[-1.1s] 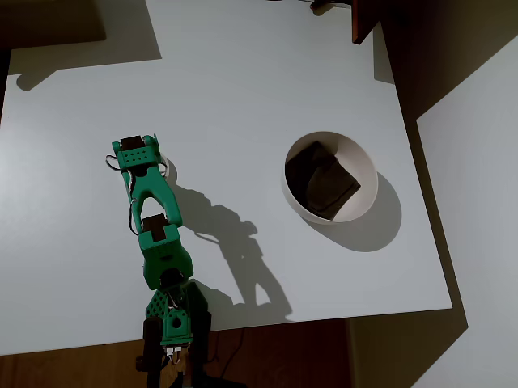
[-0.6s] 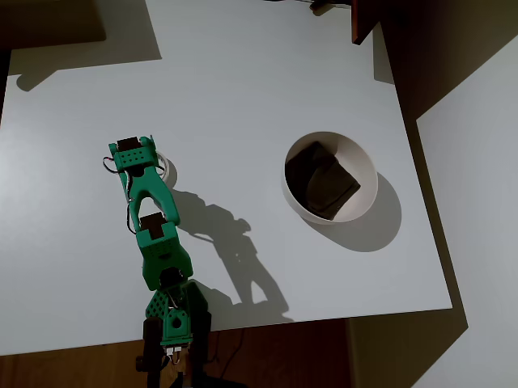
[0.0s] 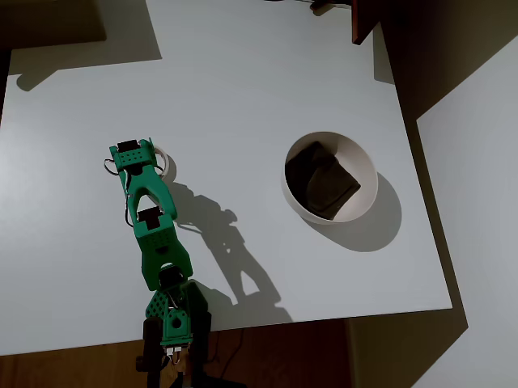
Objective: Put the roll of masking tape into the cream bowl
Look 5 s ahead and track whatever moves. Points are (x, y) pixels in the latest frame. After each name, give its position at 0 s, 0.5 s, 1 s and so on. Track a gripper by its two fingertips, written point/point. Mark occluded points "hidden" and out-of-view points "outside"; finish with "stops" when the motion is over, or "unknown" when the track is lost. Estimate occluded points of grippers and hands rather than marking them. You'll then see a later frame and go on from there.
roll of masking tape: (149, 164) (137, 158) (125, 134) (194, 142) (263, 150) (331, 158) (345, 163) (346, 171) (331, 191) (325, 189) (325, 189)
gripper: (145, 189)/(145, 180) (142, 185)/(142, 182) (135, 157)/(135, 154) (166, 160)/(166, 157) (250, 171)/(251, 169) (322, 178)/(324, 176) (337, 180)/(339, 178) (336, 187)/(340, 184) (338, 184)/(346, 180) (333, 179)/(333, 179) (274, 140)/(274, 139)

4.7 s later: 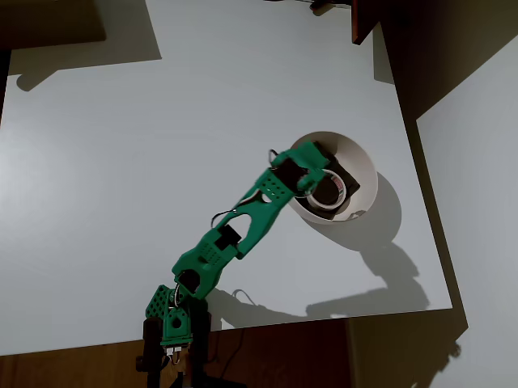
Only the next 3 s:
gripper: (317, 158)/(317, 158) (227, 134)/(227, 134) (161, 174)/(161, 174) (162, 191)/(162, 191) (175, 210)/(175, 210) (177, 229)/(177, 229) (177, 230)/(177, 226)

